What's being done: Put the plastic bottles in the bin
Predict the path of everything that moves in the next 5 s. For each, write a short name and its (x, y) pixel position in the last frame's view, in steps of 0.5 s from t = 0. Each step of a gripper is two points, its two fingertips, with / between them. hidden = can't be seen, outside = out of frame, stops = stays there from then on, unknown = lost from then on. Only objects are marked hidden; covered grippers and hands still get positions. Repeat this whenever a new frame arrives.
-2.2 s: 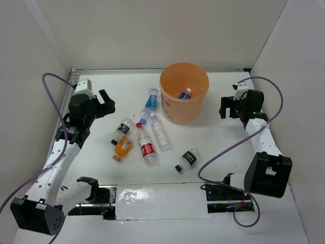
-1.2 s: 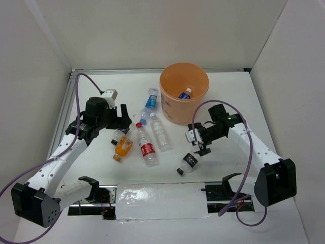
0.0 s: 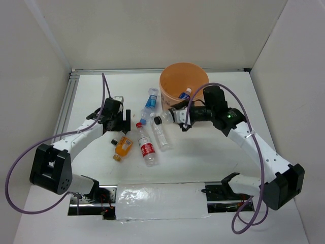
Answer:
small bottle with black label: (172, 117) (173, 86) (177, 91) (182, 97) hidden hidden hidden hidden hidden hidden hidden
small bottle with black label: (121, 131) (120, 131) (128, 105) (142, 68) hidden hidden hidden hidden hidden hidden hidden
clear bottle with white cap: (159, 132) (159, 132) (159, 132) (159, 132) (159, 132) (159, 131) (153, 126) (155, 102) (176, 64) (183, 86) (182, 92)
orange juice bottle: (123, 148) (124, 149) (126, 150) (127, 150) (127, 150) (127, 150) (127, 150) (127, 151) (128, 151) (134, 137) (158, 96)
bottle with light blue label and cap: (149, 106) (149, 106) (149, 106) (149, 106) (149, 106) (149, 105) (146, 105) (141, 106) stops
robot's left gripper: (112, 127)/(128, 127) (112, 129)/(127, 129) (117, 125)/(128, 125) (157, 58)/(167, 60) (177, 76)/(192, 78) (141, 85)/(158, 89) (117, 128)/(135, 128) (119, 151)/(136, 149) (120, 153)/(137, 153) (124, 149)/(136, 149) (155, 82)/(168, 85)
robot's right gripper: (173, 119)/(171, 106) (177, 79)/(183, 61) (186, 85)/(190, 73) (180, 125)/(182, 110) (170, 138)/(173, 128) (159, 144)/(171, 134) (157, 138)/(161, 134) (151, 124)/(156, 116) (176, 79)/(186, 72) (183, 85)/(196, 75) (192, 103)/(194, 99)

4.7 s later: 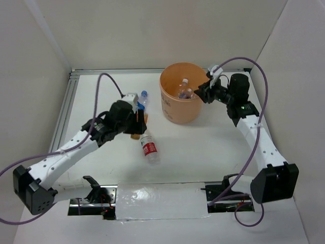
orange juice bottle: (139, 126) (175, 70) (189, 89) (184, 92) hidden hidden hidden hidden hidden hidden hidden
bottle with red label and cap: (148, 144) (148, 144) (148, 144) (147, 143) (145, 140) (167, 93) (177, 77) (182, 84) (184, 86) stops
bottle with light blue label and cap: (139, 105) (139, 105) (139, 105) (139, 105) (139, 103) (139, 103) (140, 103) (138, 96) (157, 71) (178, 73) (184, 85)
robot's left gripper: (134, 125)/(146, 127) (174, 73)/(186, 75) (166, 72)/(183, 74) (110, 97)/(129, 95) (103, 101)/(119, 95) (122, 95)/(135, 90) (131, 107)/(143, 105) (134, 112)/(142, 112) (151, 70)/(159, 72) (174, 76)/(185, 78) (163, 72)/(177, 75)
robot's right gripper: (194, 91)/(197, 87) (187, 120)/(194, 104) (158, 150)/(163, 136) (141, 144)/(151, 138) (140, 143)/(146, 136) (159, 103)/(165, 95) (176, 66)/(192, 56) (187, 72)/(202, 63) (206, 96)/(208, 95) (204, 107)/(216, 101) (205, 108)/(218, 102)

